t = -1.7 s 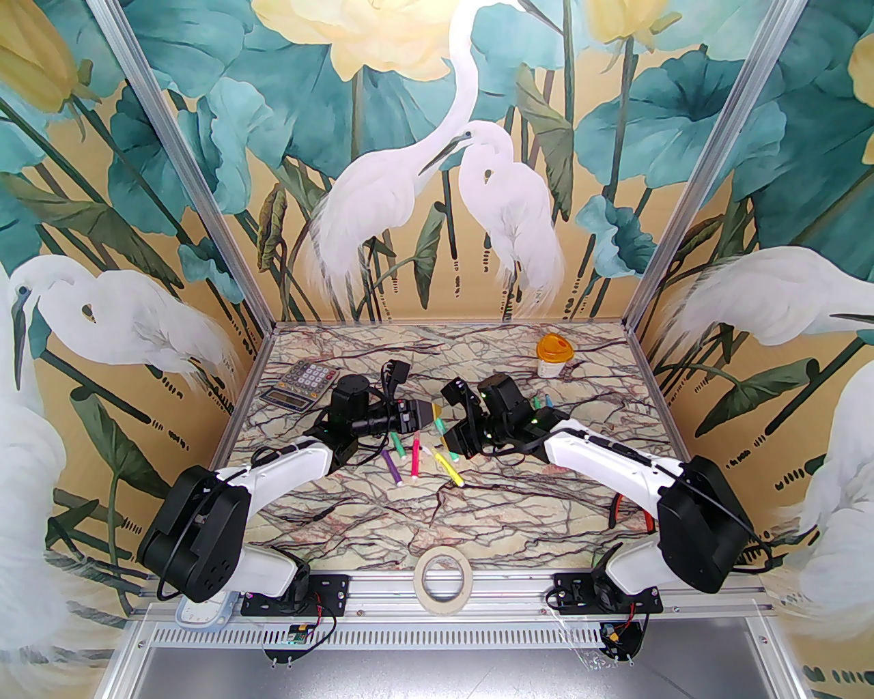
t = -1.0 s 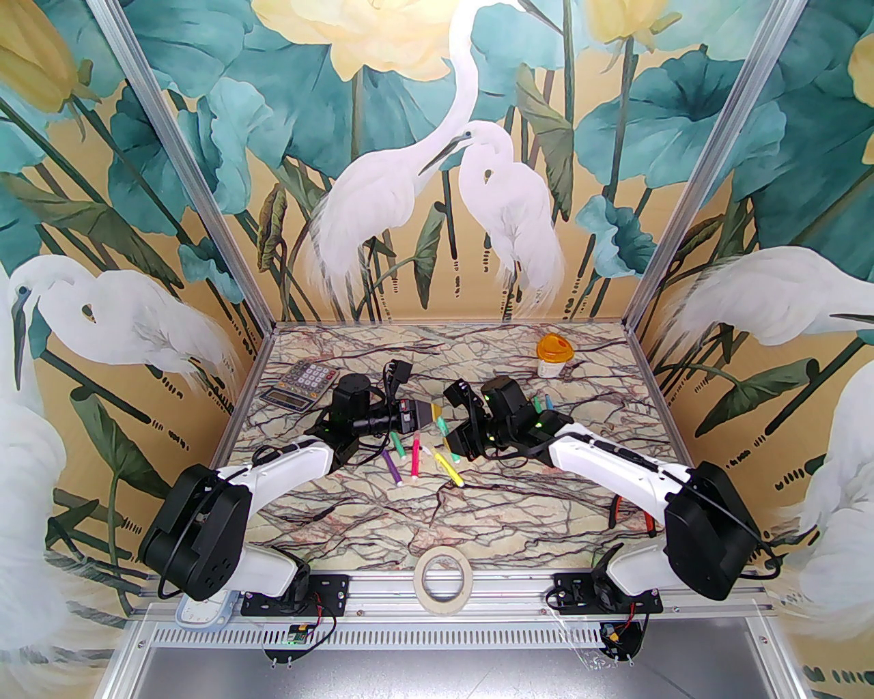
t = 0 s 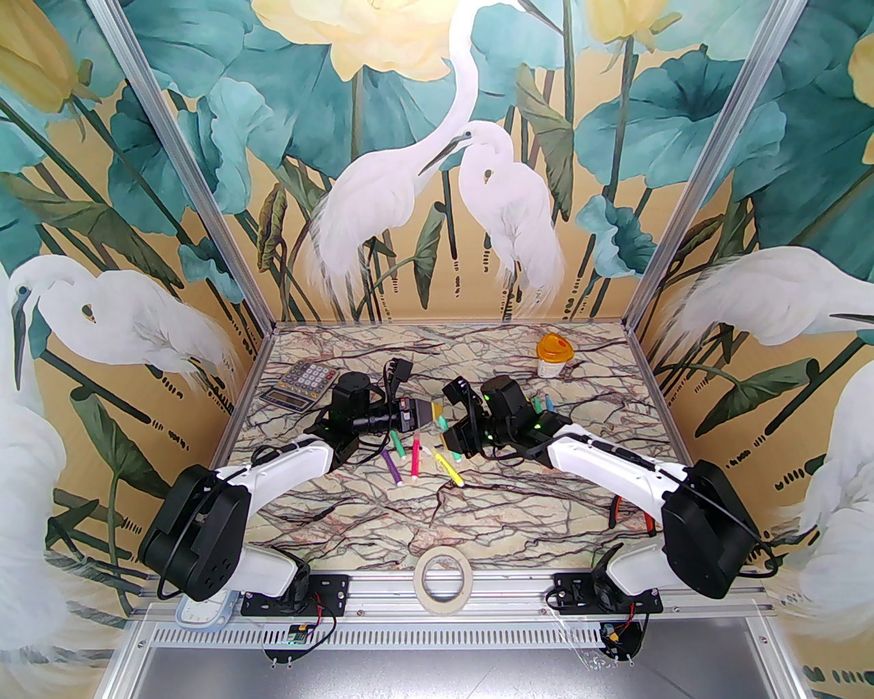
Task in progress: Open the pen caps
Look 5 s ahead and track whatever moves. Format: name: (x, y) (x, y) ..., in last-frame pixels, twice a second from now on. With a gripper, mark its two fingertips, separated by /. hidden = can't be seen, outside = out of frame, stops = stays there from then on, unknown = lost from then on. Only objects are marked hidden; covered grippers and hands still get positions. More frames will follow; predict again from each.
mint green highlighter: (449, 437) (452, 441) (455, 439) (458, 434) (461, 439) (467, 453) (483, 441) (488, 422) (492, 420) stops
clear cap of mint highlighter: (438, 414) (439, 417) (440, 414) (441, 408) (434, 395) (416, 368) (409, 367) hidden hidden hidden hidden
left gripper: (442, 408)/(441, 411) (444, 413)/(442, 415) (444, 410)/(442, 412) (444, 404)/(442, 407) (437, 392)/(436, 395) (419, 366)/(419, 370) (413, 365)/(412, 369) (406, 379)/(402, 382) (402, 388)/(397, 390) (399, 396)/(394, 396) (400, 399)/(391, 399)
right gripper: (445, 437)/(451, 440) (447, 441)/(452, 444) (450, 438)/(455, 441) (453, 432)/(457, 435) (457, 438)/(462, 440) (464, 455)/(468, 454) (480, 445)/(485, 443) (486, 427)/(491, 425) stops

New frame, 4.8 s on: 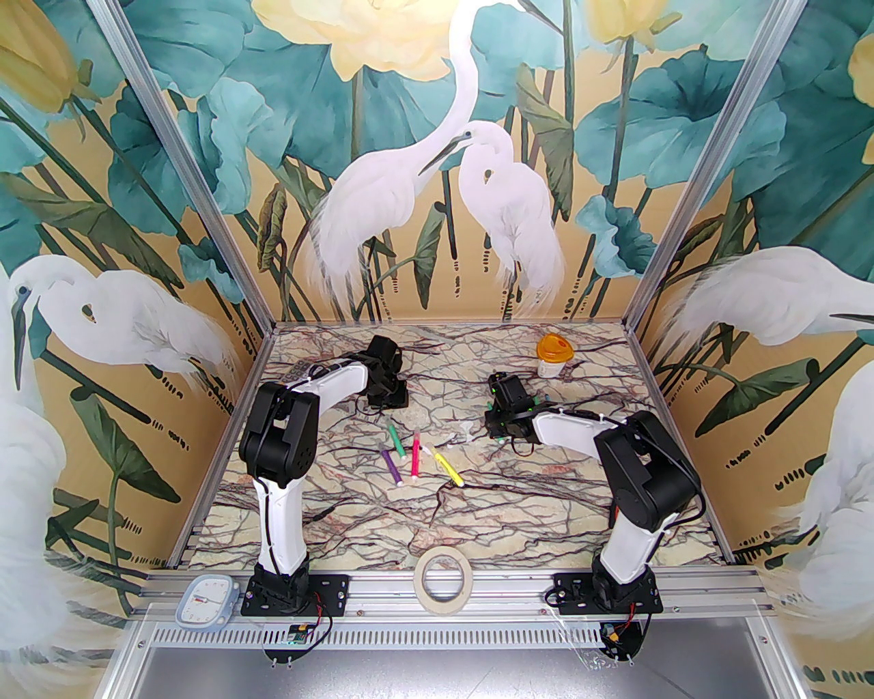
yellow highlighter: (448, 468) (448, 468) (448, 468) (448, 468) (448, 468) (448, 468) (448, 467) (449, 466) (453, 454) (448, 437) (439, 433)
clear cap of yellow highlighter: (436, 452) (436, 452) (436, 452) hidden hidden hidden hidden hidden (444, 427) (437, 416) (428, 410)
left gripper: (397, 400)/(392, 400) (404, 397)/(391, 399) (410, 395)/(389, 397) (399, 415)/(380, 417) (390, 429)/(373, 430) (387, 431)/(371, 433) (386, 431)/(370, 433) (386, 431)/(370, 433) (392, 433)/(377, 434) (408, 427)/(397, 431) (421, 417)/(412, 423)
right gripper: (493, 427)/(500, 426) (483, 430)/(494, 428) (474, 433)/(488, 430) (453, 454)/(467, 448) (441, 470)/(455, 461) (441, 474)/(454, 466) (445, 471)/(452, 465) (447, 468)/(452, 464) (450, 458)/(455, 454) (447, 443)/(453, 442) (439, 439)/(444, 440)

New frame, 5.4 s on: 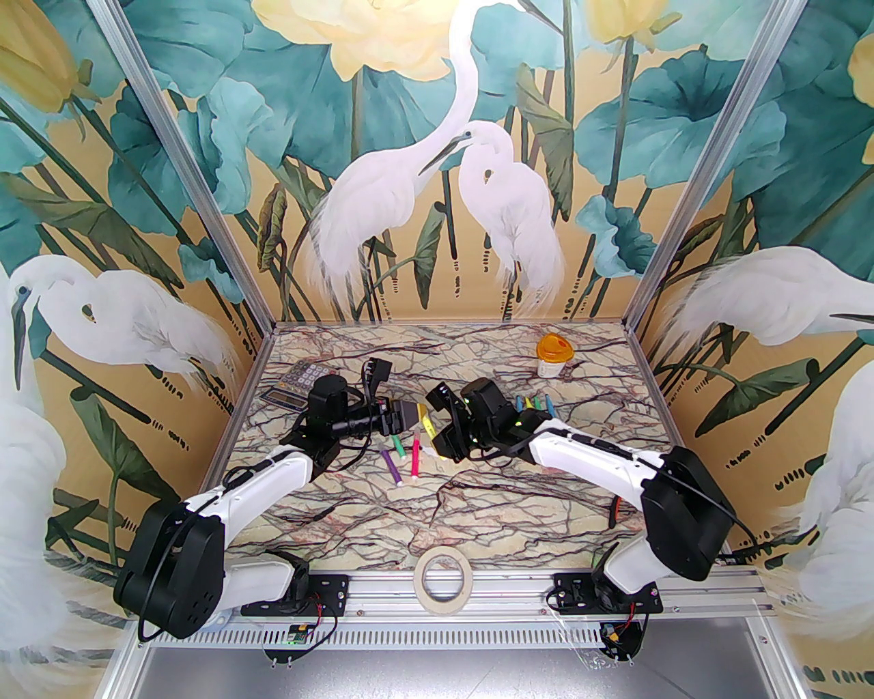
yellow highlighter: (433, 434) (434, 434) (433, 434) (434, 434) (438, 435) (442, 435) (458, 433) (482, 430) stops
clear cap of yellow highlighter: (422, 412) (423, 412) (422, 411) (423, 411) (425, 412) (428, 412) (425, 400) (419, 380) hidden hidden hidden
left gripper: (426, 411)/(419, 418) (427, 408)/(420, 415) (427, 405)/(423, 411) (427, 406)/(425, 410) (430, 406)/(428, 410) (433, 407)/(432, 411) (430, 396)/(429, 400) (423, 377)/(422, 381) (417, 389)/(414, 391) (411, 400)/(406, 401) (409, 405)/(403, 405)
right gripper: (433, 441)/(437, 442) (432, 438)/(436, 441) (432, 438)/(436, 441) (432, 438)/(436, 440) (434, 436)/(438, 439) (436, 435)/(440, 437) (452, 435)/(457, 436) (478, 435)/(483, 434) stops

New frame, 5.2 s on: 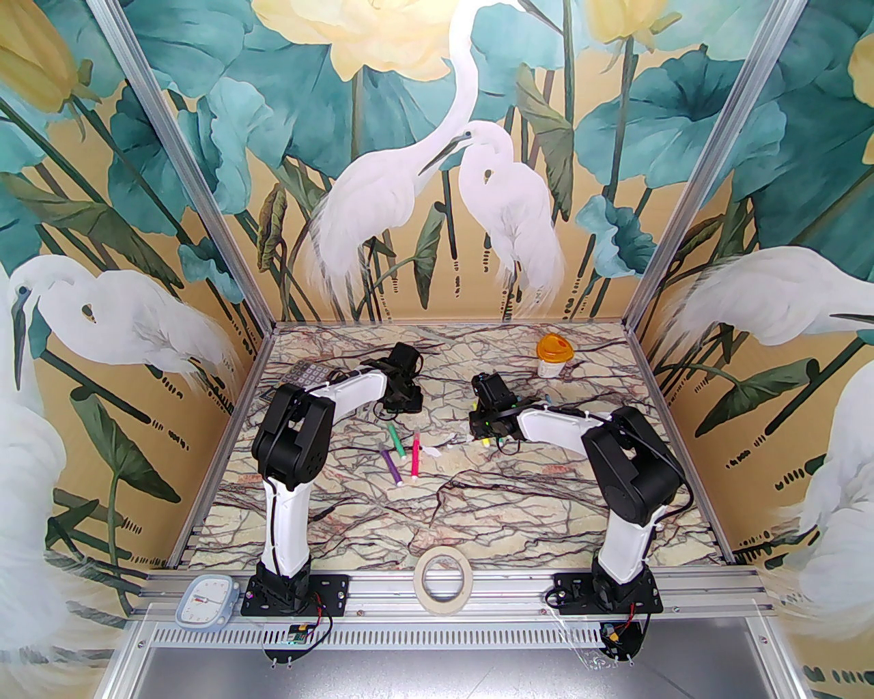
pink highlighter: (415, 455) (415, 455) (415, 455) (415, 455) (415, 455) (416, 455) (420, 454) (427, 451) (439, 436) (434, 434) (425, 436)
clear cap of pink highlighter: (417, 435) (417, 435) (417, 435) (417, 435) hidden hidden hidden (418, 431) (429, 415) (424, 413) (414, 415)
left gripper: (408, 407)/(403, 407) (412, 407)/(400, 407) (418, 403)/(398, 405) (392, 407)/(374, 410) (378, 419)/(360, 423) (375, 416)/(358, 420) (374, 414)/(358, 418) (379, 415)/(363, 420) (391, 406)/(379, 414) (403, 404)/(394, 412) (416, 403)/(408, 412)
right gripper: (478, 430)/(485, 429) (478, 433)/(485, 431) (466, 435)/(479, 432) (428, 443)/(442, 439) (409, 459)/(423, 454) (411, 462)/(423, 457) (418, 461)/(426, 456) (426, 458)/(433, 454) (437, 441)/(443, 439) (433, 438)/(438, 437) (425, 440)/(430, 440)

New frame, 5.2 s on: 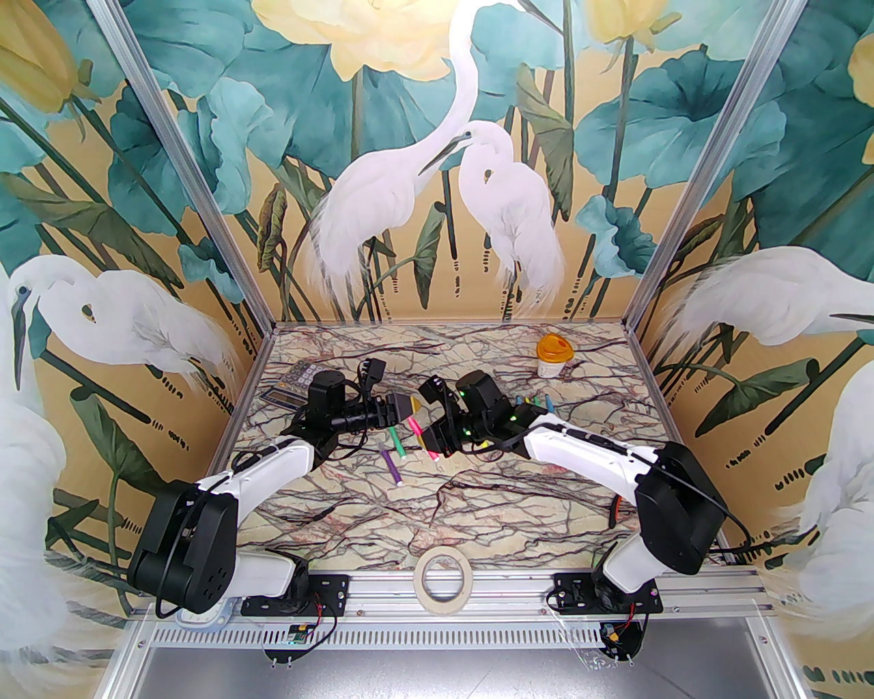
pink highlighter: (422, 437) (423, 435) (424, 433) (425, 433) (429, 436) (440, 446) (455, 452) (468, 427) stops
clear cap of pink highlighter: (410, 416) (411, 414) (412, 412) (413, 410) (416, 412) (415, 403) (411, 388) (412, 388) hidden hidden hidden
left gripper: (421, 403)/(414, 412) (419, 403)/(414, 410) (417, 403)/(414, 408) (417, 403)/(414, 407) (420, 405)/(419, 409) (420, 397)/(419, 401) (415, 384)/(415, 388) (417, 384)/(414, 388) (415, 399)/(410, 400) stops
right gripper: (422, 441)/(426, 441) (423, 439)/(427, 440) (423, 438)/(427, 439) (423, 436)/(427, 438) (424, 438)/(430, 440) (435, 448)/(441, 450) (451, 456)/(456, 455) (464, 433)/(471, 431) stops

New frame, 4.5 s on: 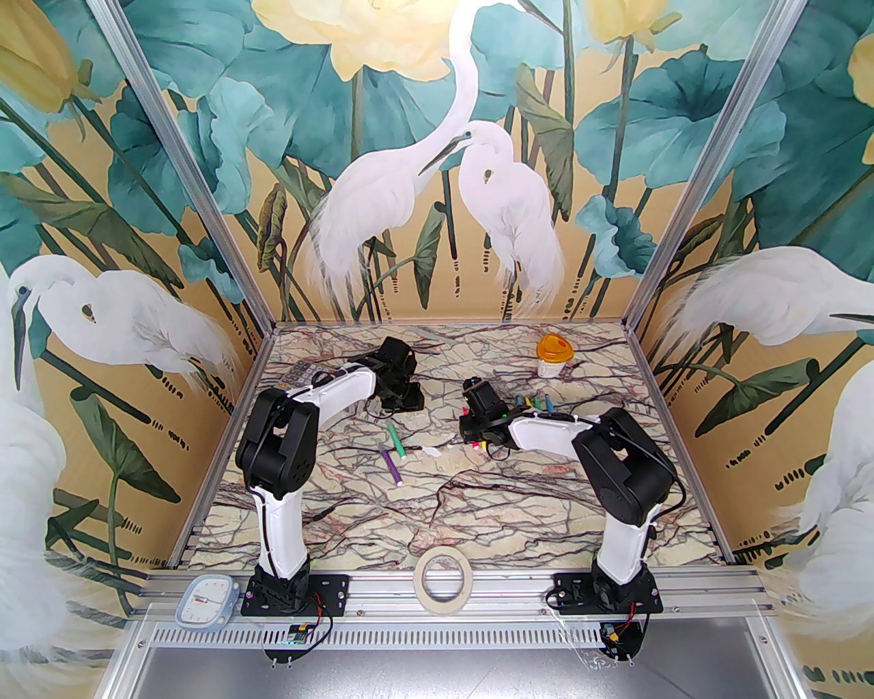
green highlighter: (396, 438) (396, 438) (396, 438) (396, 438) (396, 438) (396, 438) (396, 438) (398, 441) (401, 444) (404, 446) (427, 430)
left gripper: (414, 403)/(408, 404) (417, 404)/(410, 405) (424, 408)/(408, 408) (427, 407)/(407, 408) (414, 408)/(393, 411) (378, 421)/(360, 425) (355, 426)/(337, 429) (353, 423)/(335, 427) (354, 419)/(338, 423) (356, 414)/(340, 419) (378, 407)/(366, 414)
right gripper: (467, 431)/(474, 430) (467, 434)/(474, 433) (467, 434)/(474, 433) (466, 434)/(474, 432) (452, 435)/(467, 431) (412, 435)/(426, 430) (393, 444)/(407, 439) (394, 448)/(406, 443) (398, 451)/(408, 446) (403, 453)/(410, 449) (426, 435)/(433, 433)

